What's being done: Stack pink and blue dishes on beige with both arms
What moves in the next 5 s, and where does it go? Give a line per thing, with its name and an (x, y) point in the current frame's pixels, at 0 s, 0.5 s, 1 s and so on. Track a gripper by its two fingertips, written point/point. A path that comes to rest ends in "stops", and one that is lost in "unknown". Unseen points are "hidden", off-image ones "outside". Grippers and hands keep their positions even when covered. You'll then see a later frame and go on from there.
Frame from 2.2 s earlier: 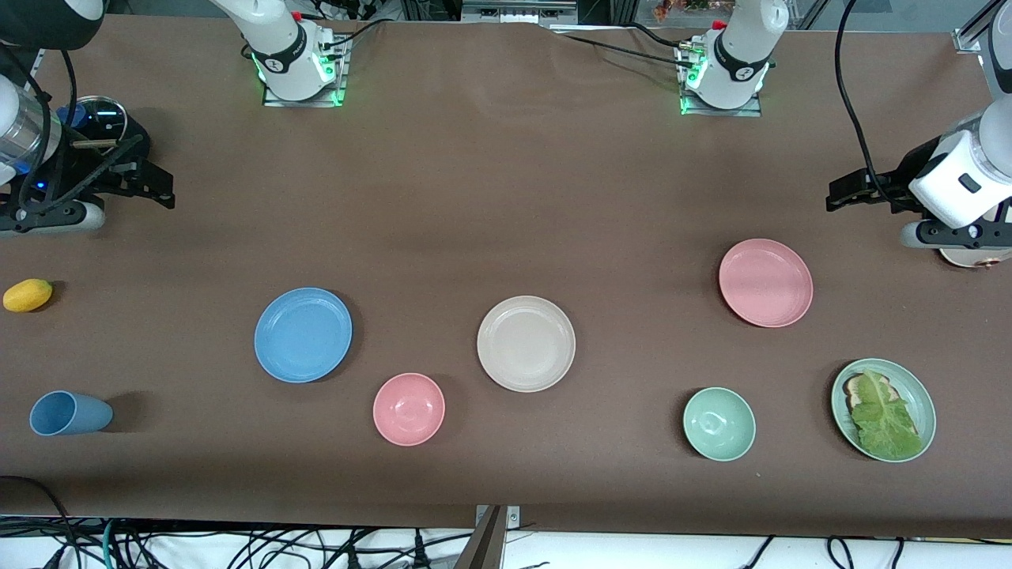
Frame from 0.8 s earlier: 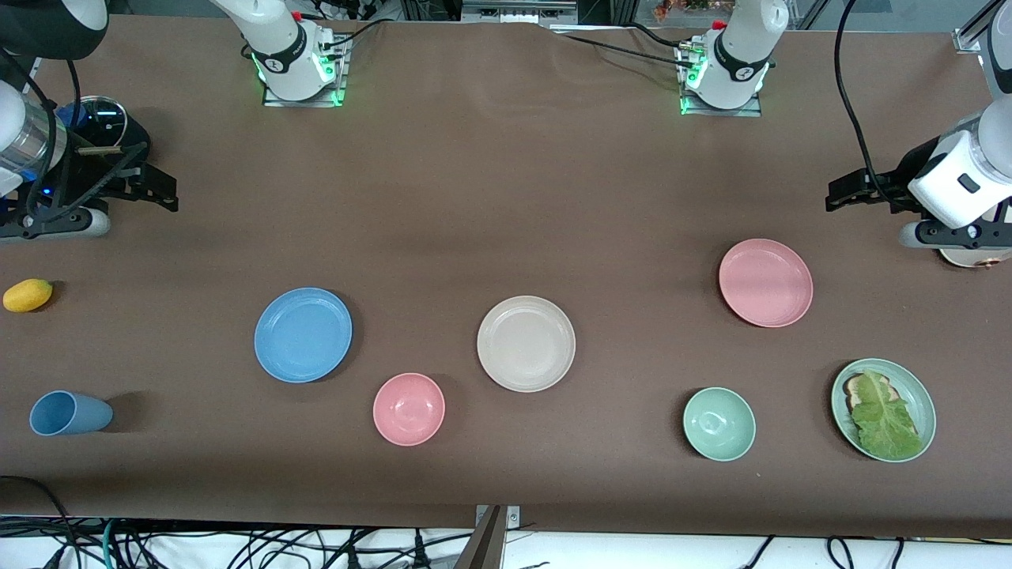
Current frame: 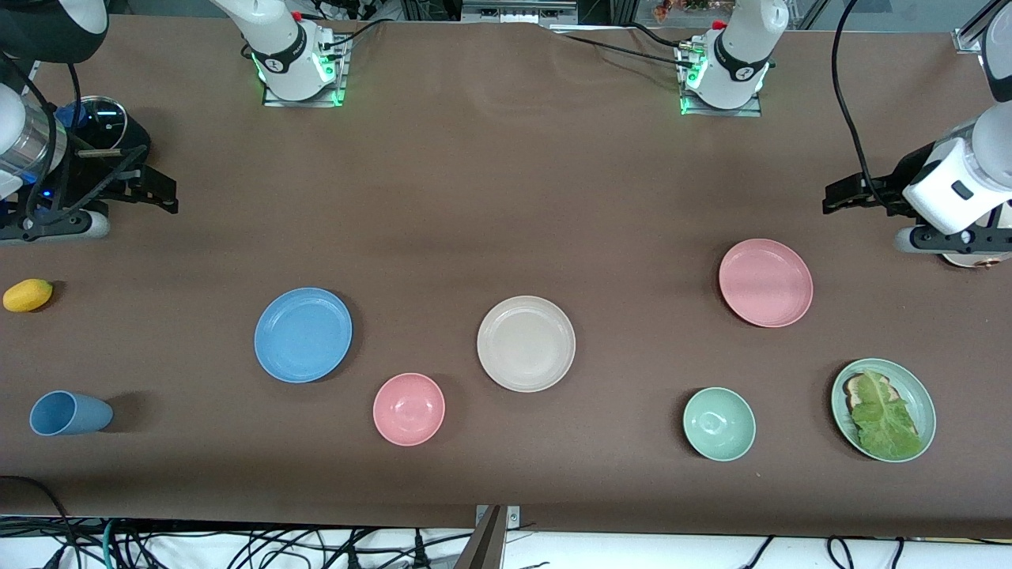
pink plate: (765, 283) (765, 283) (765, 283) (765, 283) (765, 283) (765, 283) (765, 283) (761, 280) (756, 278) (722, 288) (665, 308)
robot's left gripper: (826, 207)/(885, 209) (787, 233)/(841, 236) (803, 265)/(852, 266) (811, 283)/(852, 289) (812, 295)/(846, 309) (807, 296)/(837, 312) (792, 290)/(820, 304) (785, 281)/(811, 294) (789, 285)/(795, 288) (792, 290)/(793, 291) (710, 311)/(711, 312)
robot's right gripper: (109, 213)/(172, 208) (109, 213)/(173, 208) (109, 213)/(172, 208) (109, 213)/(172, 208) (109, 213)/(172, 209) (109, 213)/(172, 209) (100, 214)/(164, 210) (96, 213)/(154, 211) (100, 228)/(156, 226) (135, 274)/(187, 273) (167, 300)/(217, 298)

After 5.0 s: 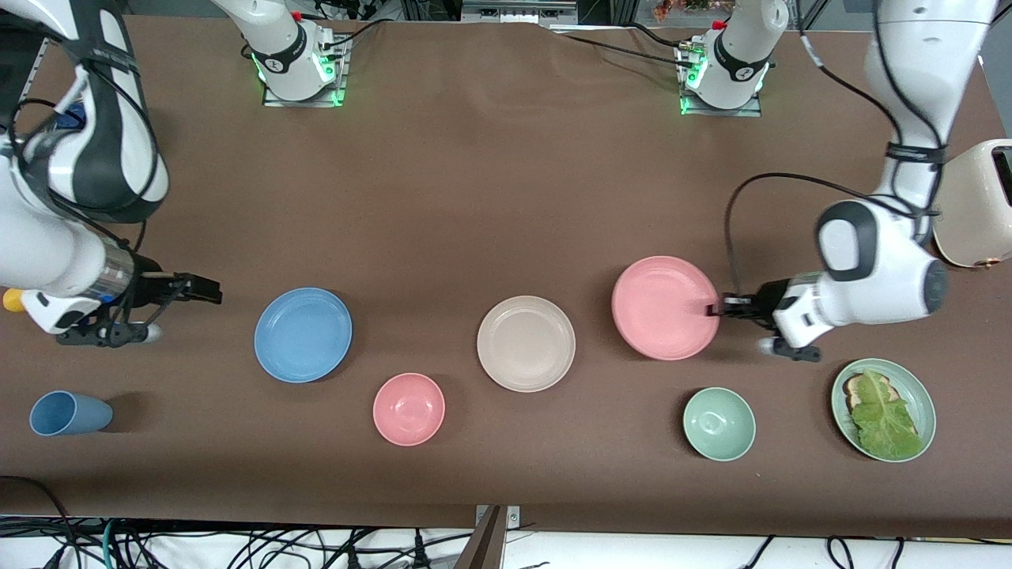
pink plate: (666, 308) (601, 318) (536, 327) (523, 335) (525, 340) (527, 341) (527, 341) (527, 341) (527, 341) (527, 341) hidden
blue plate: (302, 335) (302, 335) (302, 335) (302, 335) (301, 332) (303, 334) (334, 335) (395, 331) (497, 324) (521, 335) (524, 340)
robot's left gripper: (711, 311)/(712, 312) (608, 312)/(610, 312) (570, 316)/(572, 316) (561, 324)/(563, 324) (566, 328)/(570, 328) (559, 334)/(587, 331) (614, 313)/(649, 310) (681, 295)/(724, 295) (773, 300)/(819, 302) (795, 286)/(843, 290) (837, 264)/(889, 267)
robot's right gripper: (167, 299)/(216, 298) (211, 311)/(254, 311) (229, 310)/(270, 309) (231, 323)/(270, 322) (249, 329)/(264, 329) (253, 332)/(256, 332) (258, 343)/(260, 343) (345, 326)/(347, 326) (448, 312)/(450, 312) (475, 317)/(477, 318) (471, 323)/(479, 326)

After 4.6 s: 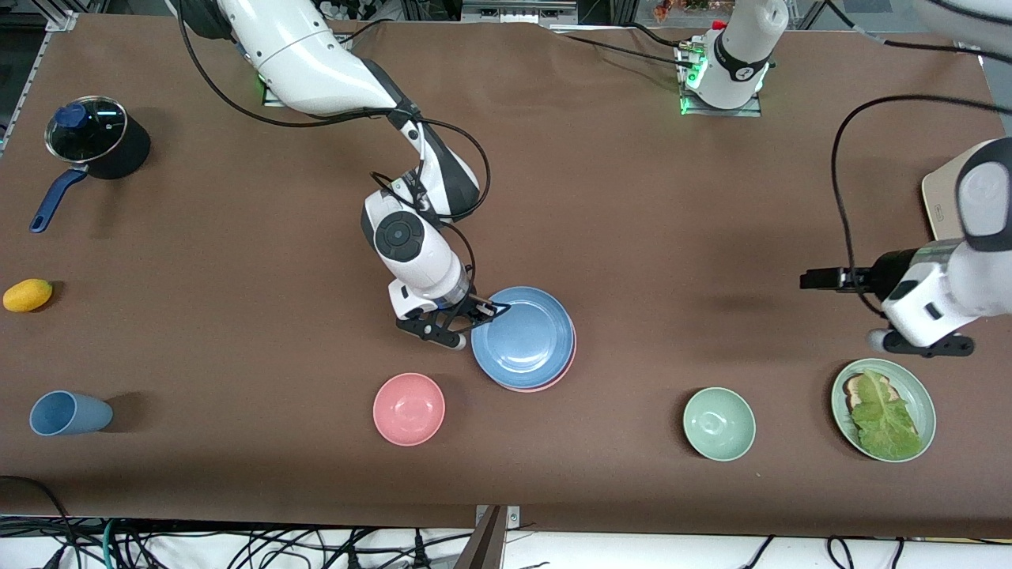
robot's left gripper: (803, 281)/(853, 285) (844, 262)/(898, 265) (850, 240)/(909, 246) (827, 214)/(882, 224) (832, 195)/(889, 203) (842, 185)/(904, 188) (835, 179)/(896, 181) stops
robot's right gripper: (475, 320)/(477, 320) (465, 324)/(479, 329) (406, 325)/(444, 334) (282, 309)/(337, 310) (187, 243)/(247, 241) (145, 190)/(207, 184) (134, 192)/(197, 186) (120, 193)/(186, 189) (138, 212)/(202, 207) (128, 226)/(194, 221) (117, 226)/(185, 221)

